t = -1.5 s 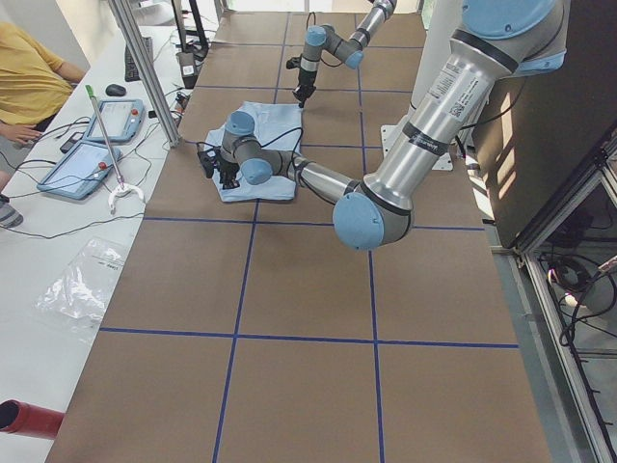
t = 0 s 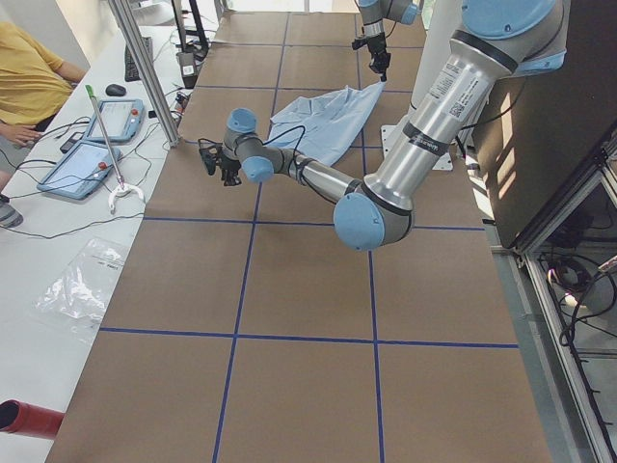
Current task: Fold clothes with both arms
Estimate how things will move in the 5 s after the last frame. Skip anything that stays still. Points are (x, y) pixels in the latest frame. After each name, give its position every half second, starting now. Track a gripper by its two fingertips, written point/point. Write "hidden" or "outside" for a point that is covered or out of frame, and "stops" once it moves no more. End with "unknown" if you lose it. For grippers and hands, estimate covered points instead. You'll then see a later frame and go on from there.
light blue shirt: (323, 123) (324, 126) (326, 129) (326, 129) (326, 129) (326, 129) (319, 133) (311, 138) (303, 142) (298, 144) (293, 146)
robot's left gripper: (227, 186)/(224, 181) (250, 175)/(247, 168) (294, 166)/(288, 155) (314, 172)/(307, 162) (324, 175)/(317, 165) (324, 175)/(319, 168) (317, 171)/(317, 171) (279, 170)/(279, 170) (234, 167)/(234, 167) (235, 165)/(232, 157) (251, 170)/(248, 159)
robot's right gripper: (384, 82)/(384, 82) (368, 83)/(374, 80) (330, 80)/(343, 76) (307, 79)/(319, 76) (304, 78)/(316, 75) (304, 78)/(315, 74) (304, 78)/(316, 74) (304, 79)/(316, 75) (306, 85)/(317, 81) (305, 94)/(315, 91) (313, 111)/(321, 106)

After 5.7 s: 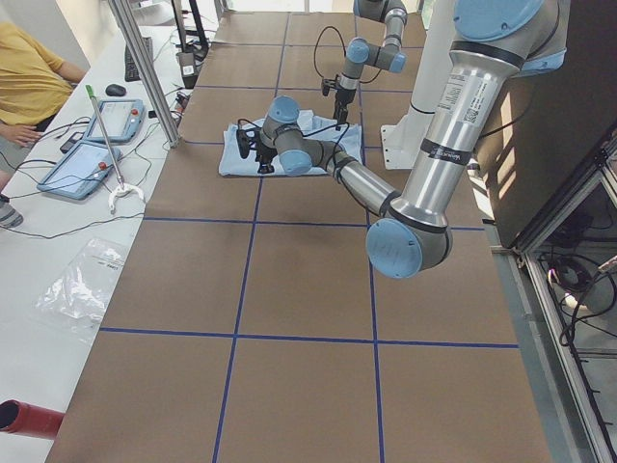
robot's right gripper: (337, 131)/(335, 120) (343, 133)/(334, 121) (344, 134)/(335, 122) (343, 133)/(333, 120) (341, 119)/(332, 106) (343, 110)/(334, 97) (335, 117)/(326, 104) (324, 128)/(316, 114) (311, 123)/(304, 109) (308, 108)/(301, 95) (311, 109)/(308, 96)

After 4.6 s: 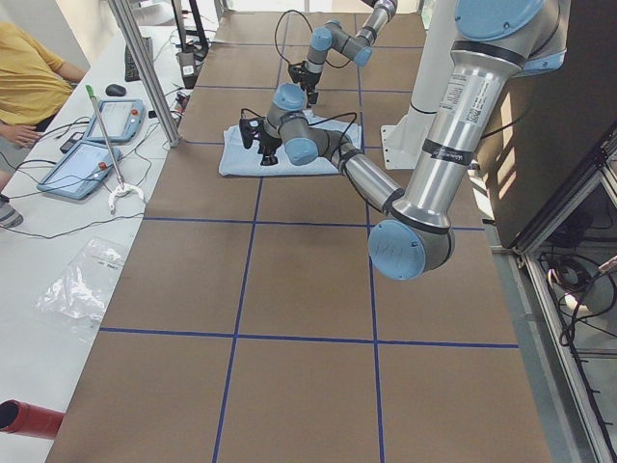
robot's left gripper: (263, 165)/(260, 154) (264, 163)/(261, 152) (264, 162)/(261, 152) (264, 163)/(262, 152) (265, 162)/(262, 151) (265, 162)/(262, 151) (265, 162)/(262, 151) (264, 162)/(262, 151) (265, 160)/(262, 150) (266, 161)/(264, 150) (287, 152)/(282, 143)
robot's right gripper: (308, 108)/(302, 94) (313, 110)/(312, 98) (327, 116)/(335, 107) (340, 122)/(354, 117) (348, 126)/(362, 121) (349, 128)/(363, 123) (349, 129)/(363, 124) (352, 129)/(360, 126) (356, 129)/(357, 129) (354, 127)/(354, 127) (353, 124)/(353, 124)

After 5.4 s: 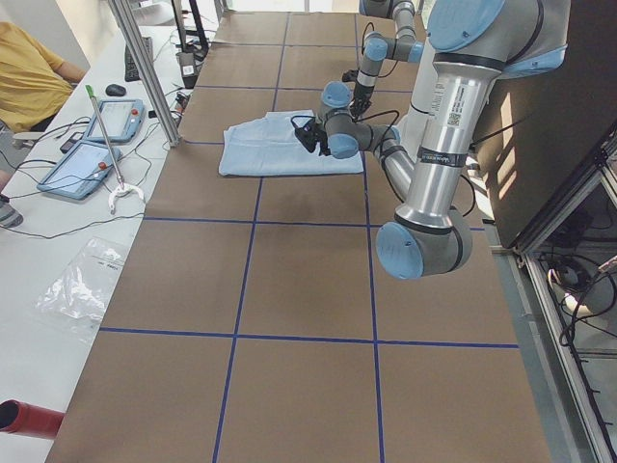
robot's left gripper: (319, 154)/(312, 146) (342, 161)/(334, 153) (352, 164)/(344, 157) (362, 172)/(353, 165) (366, 173)/(358, 166) (366, 172)/(358, 165) (364, 172)/(356, 165) (364, 173)/(356, 167) (361, 171)/(359, 169) (361, 165)/(360, 165) (364, 146)/(364, 146)

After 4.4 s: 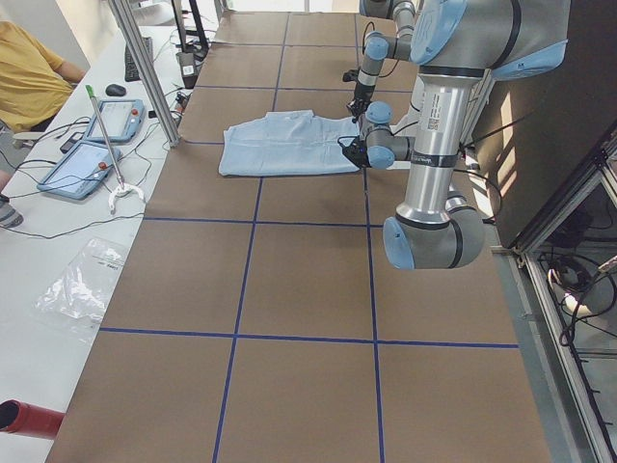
light blue shirt: (292, 146) (294, 143) (295, 142) (294, 142) (292, 142) (288, 142) (284, 142) (280, 142) (276, 142) stops
robot's left gripper: (360, 166)/(360, 166) (363, 148)/(363, 147) (367, 135)/(366, 135) (368, 131)/(368, 131) (344, 126)/(344, 126) (317, 128)/(317, 128) (291, 135)/(291, 135) (263, 143)/(263, 143) (247, 151)/(247, 151) (238, 158)/(238, 158) (236, 161)/(236, 161)
robot's right gripper: (354, 123)/(354, 123) (358, 114)/(358, 114) (363, 106)/(363, 106) (363, 102)/(363, 102) (339, 93)/(339, 93) (314, 92)/(315, 92) (294, 97)/(294, 97) (270, 104)/(270, 104) (258, 112)/(258, 111) (250, 116)/(250, 116) (249, 118)/(249, 118)

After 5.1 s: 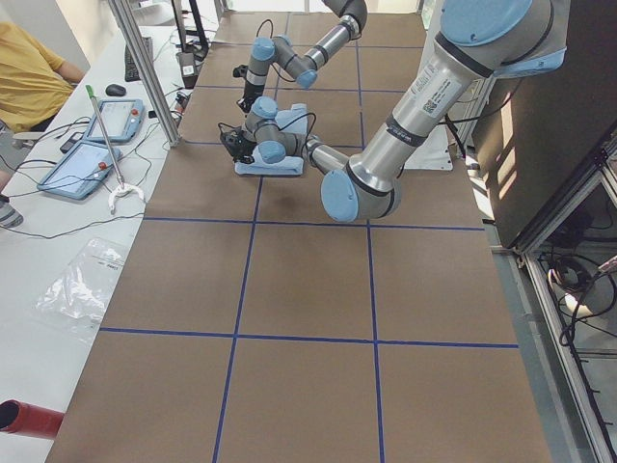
robot's left gripper: (236, 162)/(236, 162) (235, 165)/(235, 165) (235, 170)/(229, 159) (237, 170)/(230, 155) (239, 193)/(240, 174) (223, 234)/(235, 211) (224, 265)/(239, 240) (223, 301)/(239, 273) (222, 324)/(238, 295) (241, 321)/(254, 290) (245, 314)/(259, 283)
robot's right gripper: (248, 119)/(248, 119) (247, 120)/(247, 120) (241, 121)/(251, 117) (238, 107)/(253, 101) (247, 84)/(254, 75) (255, 57)/(256, 47) (259, 34)/(259, 25) (271, 29)/(270, 20) (283, 25)/(282, 16) (286, 22)/(285, 13) (287, 21)/(285, 12)

